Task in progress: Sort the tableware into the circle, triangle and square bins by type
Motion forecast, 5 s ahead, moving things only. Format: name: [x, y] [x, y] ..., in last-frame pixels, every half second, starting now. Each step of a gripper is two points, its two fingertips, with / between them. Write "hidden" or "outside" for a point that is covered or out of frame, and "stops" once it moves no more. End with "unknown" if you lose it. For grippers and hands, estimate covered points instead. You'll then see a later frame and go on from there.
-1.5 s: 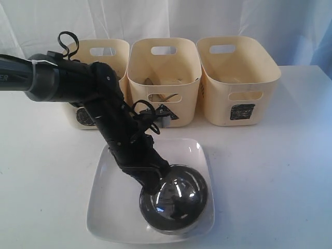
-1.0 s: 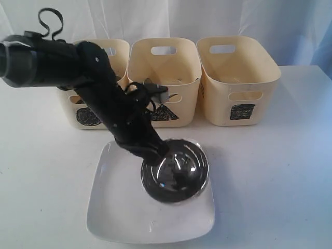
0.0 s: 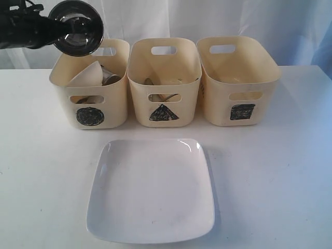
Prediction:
steel bowl: [76, 28] [82, 42] [89, 55] [83, 60] stops
left gripper: [71, 34]/[73, 26] [72, 37]/[79, 25] [74, 39]/[84, 23] [62, 25]/[68, 6] [39, 45]/[41, 24] outside outside outside outside outside outside

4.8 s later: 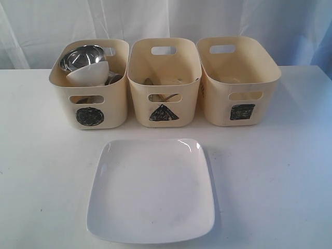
white square plate: [151, 191] [151, 191] [151, 191] [151, 191] [151, 191] [151, 191] [148, 192] [143, 191] [141, 186] [153, 178] [151, 166]
right gripper: outside outside outside [210, 157]/[246, 163] [200, 165]/[233, 172] [188, 169]/[219, 177] [187, 171]/[204, 175] [191, 170]/[200, 172] [188, 159]/[197, 160] [196, 147]/[202, 148] [196, 133]/[202, 135]

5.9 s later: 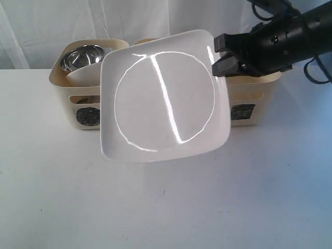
white square plate: [165, 97] [209, 43] [248, 2] [266, 16] [265, 39] [259, 51] [258, 54] stops
right gripper: [214, 72]/[220, 74] outside outside outside [310, 10]/[318, 15] [300, 11]/[315, 18] [277, 6]/[290, 9] [286, 3]/[305, 11] outside outside outside

